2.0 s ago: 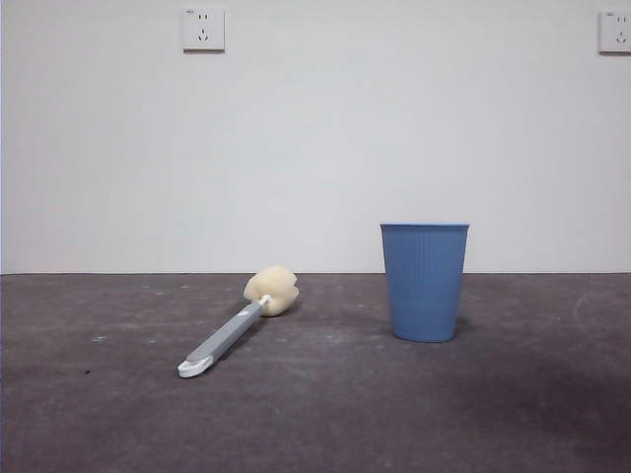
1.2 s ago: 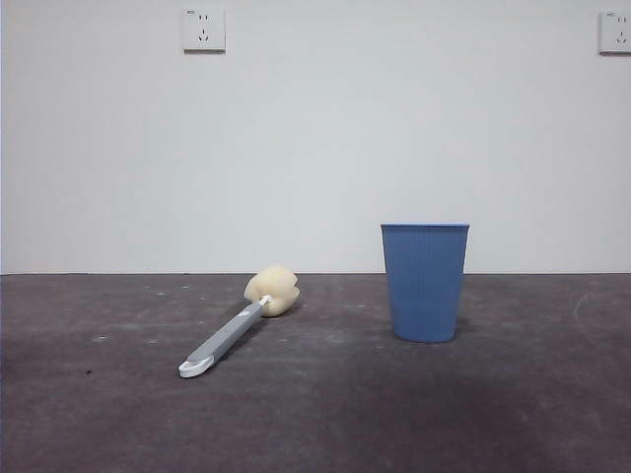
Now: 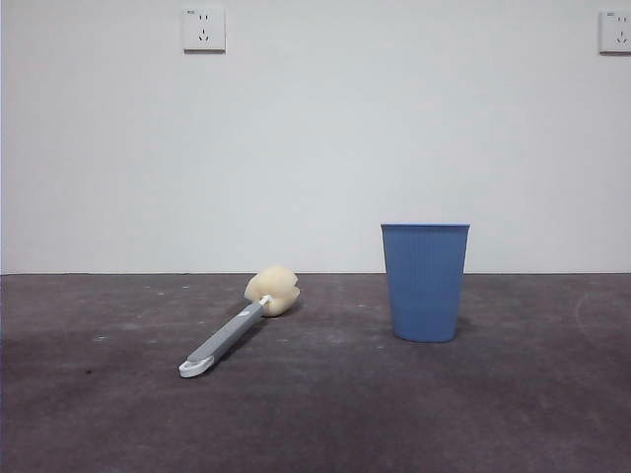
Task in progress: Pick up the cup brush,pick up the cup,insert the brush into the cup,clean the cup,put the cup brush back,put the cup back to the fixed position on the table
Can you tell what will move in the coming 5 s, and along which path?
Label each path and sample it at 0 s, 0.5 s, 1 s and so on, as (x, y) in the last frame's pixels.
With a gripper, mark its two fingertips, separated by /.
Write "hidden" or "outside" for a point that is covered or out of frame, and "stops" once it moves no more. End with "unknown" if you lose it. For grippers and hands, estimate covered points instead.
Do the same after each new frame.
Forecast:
cup brush with grey handle and sponge head: (243, 318) (243, 318) (243, 318) (243, 318) (250, 310) (232, 193) (159, 90) (136, 64) (136, 65) (138, 80) (183, 128)
blue ribbed plastic cup: (424, 281) (424, 281) (424, 281) (424, 281) (424, 281) (424, 281) (424, 281) (424, 281) (424, 280) (425, 268) (478, 219)
left gripper: outside (125, 222)/(213, 207) (163, 320)/(253, 329) (171, 342)/(241, 351) (193, 342)/(215, 350) (163, 213)/(186, 221) (72, 109)/(92, 111) (43, 83)/(61, 82) (41, 84)/(59, 83) (18, 97)/(34, 97) (6, 141)/(20, 143)
right gripper: outside outside outside outside outside outside (406, 245)/(497, 265) (387, 266)/(469, 281) (381, 277)/(449, 287) (394, 272)/(452, 273) (467, 254)/(495, 227)

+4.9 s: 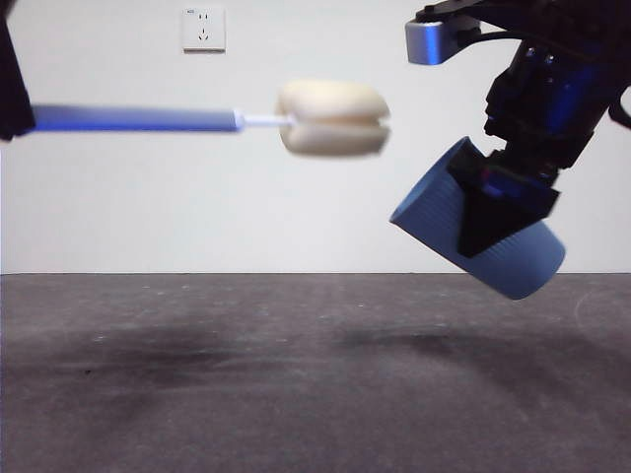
cup brush with grey handle and sponge head: (177, 119) (230, 186) (262, 215) (198, 200) (264, 214) (141, 143) (203, 210) (216, 316) (214, 322) stops
blue ribbed plastic cup: (478, 221) (466, 213) (432, 220) (433, 217) (443, 213) (490, 174) (506, 52) (498, 51) (454, 75) (429, 218) (425, 277)
left gripper: (2, 133)/(16, 135) (48, 197)/(66, 192) (108, 219)/(122, 212) (31, 193)/(35, 187) (146, 250)/(166, 242) outside (145, 241)/(169, 247) (169, 348)/(209, 349) (160, 347)/(247, 333) (126, 223)/(212, 197) (113, 161)/(195, 127)
right gripper: (465, 254)/(498, 229) (475, 257)/(472, 217) (456, 275)/(432, 211) (455, 272)/(432, 209) (462, 266)/(444, 208) (480, 210)/(506, 183) (465, 54)/(548, 54) (455, 44)/(538, 52) (414, 68)/(494, 81) (394, 221)/(459, 228) (391, 283)/(452, 282)

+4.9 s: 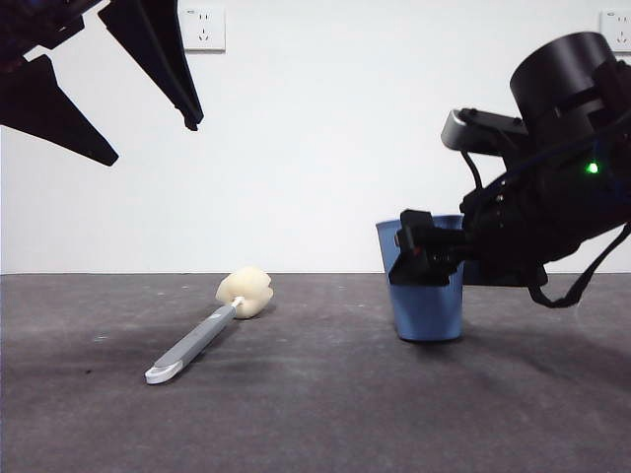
left gripper: (113, 161)/(195, 126) (108, 163)/(190, 131) (108, 170)/(183, 139) (117, 173)/(147, 158) (102, 132)/(115, 126) (47, 3)/(56, 9) outside outside outside outside outside
right gripper: (390, 280)/(451, 280) (394, 300)/(462, 296) (419, 242)/(512, 258) (531, 162)/(600, 176) (570, 134)/(629, 148) (570, 134)/(629, 148) (570, 134)/(629, 148) (570, 134)/(629, 148) (570, 134)/(629, 148) (570, 134)/(629, 148) outside

